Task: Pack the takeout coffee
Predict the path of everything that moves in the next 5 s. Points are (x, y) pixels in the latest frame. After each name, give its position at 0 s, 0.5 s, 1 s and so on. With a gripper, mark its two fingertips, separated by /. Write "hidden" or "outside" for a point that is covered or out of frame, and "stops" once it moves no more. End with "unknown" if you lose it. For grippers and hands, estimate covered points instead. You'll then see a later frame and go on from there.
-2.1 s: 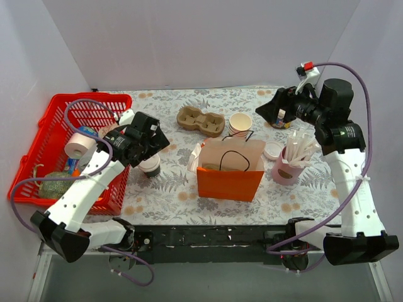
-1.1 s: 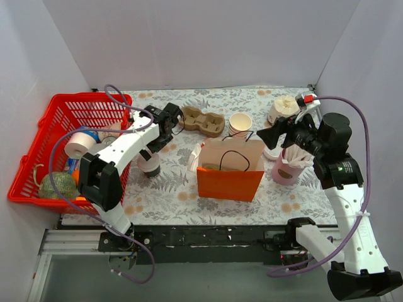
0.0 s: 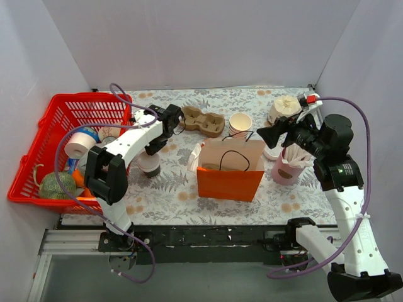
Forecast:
black coffee cup with white lid: (150, 166) (152, 165) (155, 156) (157, 146) (157, 143) (157, 142) (155, 140) (154, 135) (150, 132) (147, 144) (147, 147)
orange paper bag: (229, 171) (229, 171) (229, 171) (229, 171) (229, 171) (229, 171) (228, 169) (219, 169) (207, 172) stops
robot's left gripper: (148, 153)/(151, 150) (152, 153)/(155, 150) (159, 148)/(160, 148) (160, 137)/(161, 136) (159, 131)/(160, 131) (157, 131)/(158, 130) (156, 132)/(157, 131) (157, 118)/(158, 118) (148, 124)/(149, 123) (148, 136)/(149, 135) (146, 138)/(147, 138)
robot's right gripper: (258, 128)/(275, 121) (260, 128)/(276, 121) (260, 128)/(276, 121) (263, 128)/(279, 127) (246, 155)/(264, 153) (254, 155)/(273, 154) (255, 156)/(263, 156) (234, 151)/(234, 151) (222, 134)/(239, 121) (176, 200)/(180, 176) (165, 200)/(165, 177)

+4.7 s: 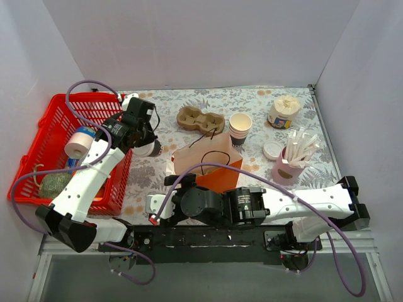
orange paper bag: (207, 171) (207, 171) (206, 169) (207, 165) (215, 168) (221, 169) (221, 169) (222, 168) (224, 168) (225, 167) (220, 173)
robot's right gripper: (167, 200)/(170, 176) (167, 193)/(165, 172) (169, 176)/(170, 170) (173, 173)/(173, 173) (184, 179)/(184, 179) (180, 183)/(191, 172) (163, 184)/(180, 164) (184, 177)/(202, 164) (197, 170)/(201, 167) (203, 171)/(206, 170) (200, 175)/(200, 175)

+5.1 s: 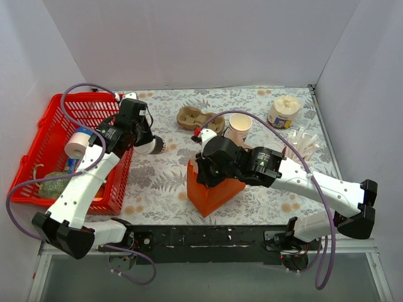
black coffee cup with white lid: (150, 145) (160, 93) (189, 74) (229, 92) (227, 134) (222, 141) (227, 153) hidden hidden hidden hidden
orange paper bag: (218, 175) (215, 181) (215, 180) (216, 181) (215, 182) (214, 181) (211, 181) (212, 181) (212, 181) (213, 181) (218, 182)
robot's left gripper: (148, 136)/(149, 136) (150, 90)/(151, 90) (177, 72)/(178, 72) (219, 86)/(220, 87) (213, 136)/(213, 137) (209, 144)/(209, 146) (218, 156)/(218, 157) (219, 163)/(219, 165) (225, 173)/(224, 174) (223, 177)/(222, 178) (221, 175)/(221, 176)
robot's right gripper: (197, 180)/(197, 180) (190, 192)/(195, 186) (197, 173)/(212, 155) (242, 136)/(265, 137) (260, 148)/(284, 152) (260, 151)/(284, 155) (258, 153)/(281, 157) (257, 152)/(280, 155) (241, 148)/(264, 149) (238, 156)/(260, 159) (238, 163)/(249, 165)

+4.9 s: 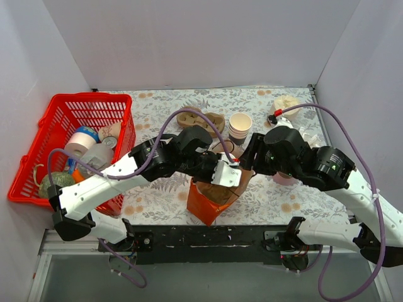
black coffee cup with white lid: hidden (224, 165) (228, 167) (228, 166) (226, 164) (219, 156) (204, 141) (204, 143) (202, 148) (197, 156) (199, 163)
robot's left gripper: (221, 175)/(221, 176) (222, 177)/(222, 178) (224, 178)/(224, 179) (225, 178)/(225, 179) (223, 172)/(222, 173) (216, 170)/(215, 172) (193, 152)/(193, 153) (196, 155)/(196, 156) (193, 164)/(193, 165) (187, 168)/(187, 170) (185, 177)/(185, 179)
robot's right gripper: (237, 162)/(250, 164) (243, 167)/(252, 168) (246, 175)/(254, 175) (247, 177)/(254, 177) (248, 172)/(256, 171) (233, 132)/(248, 131) (230, 139)/(241, 140) (223, 147)/(230, 147) (215, 141)/(220, 142) (221, 141)/(228, 144) (212, 140)/(219, 144)

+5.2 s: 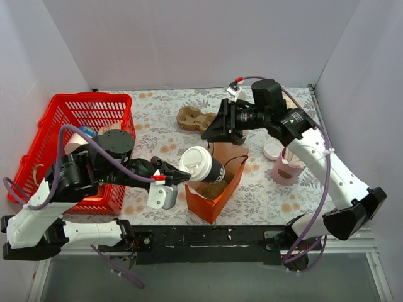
black coffee cup with white lid: (202, 165) (204, 164) (207, 161) (213, 158) (218, 160) (219, 164) (219, 164) (219, 165) (221, 163) stops
orange paper bag: (216, 181) (215, 178) (214, 175) (212, 174) (212, 173) (213, 173) (215, 172) (215, 169) (214, 173) stops
robot's left gripper: (191, 177)/(190, 178) (195, 174)/(194, 175) (203, 170)/(203, 171) (212, 169)/(212, 170) (219, 170)/(219, 171) (218, 177)/(217, 178) (217, 177)/(217, 178) (218, 177)/(217, 178) (221, 172)/(220, 173) (222, 169)/(221, 170) (219, 167)/(219, 168)
robot's right gripper: (201, 136)/(208, 139) (193, 131)/(201, 134) (198, 129)/(208, 132) (226, 129)/(240, 129) (241, 135)/(259, 136) (236, 135)/(254, 136) (229, 136)/(229, 136) (218, 130)/(218, 130) (215, 133)/(216, 133) (221, 127)/(238, 130) (259, 117)/(282, 123)

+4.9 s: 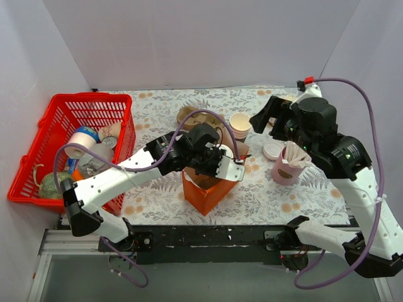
black coffee cup with white lid: (221, 159) (220, 169) (222, 165) (222, 165) (224, 163) (229, 159) (229, 159) (228, 160) (228, 162) hidden hidden
orange paper bag: (213, 175) (216, 171) (218, 168) (219, 167) (221, 166) (222, 162) stops
robot's left gripper: (220, 167)/(219, 168) (219, 169)/(219, 170) (223, 165)/(223, 166) (223, 168)/(222, 169) (223, 163)/(222, 164) (228, 155)/(228, 156) (232, 158)/(232, 159) (230, 163)/(230, 164) (231, 164)/(230, 165) (232, 159)/(230, 167) (235, 146)/(233, 159)
robot's right gripper: (252, 119)/(274, 124) (273, 122)/(297, 128) (270, 129)/(294, 133) (243, 134)/(263, 131) (251, 149)/(269, 145) (258, 163)/(275, 156) stops

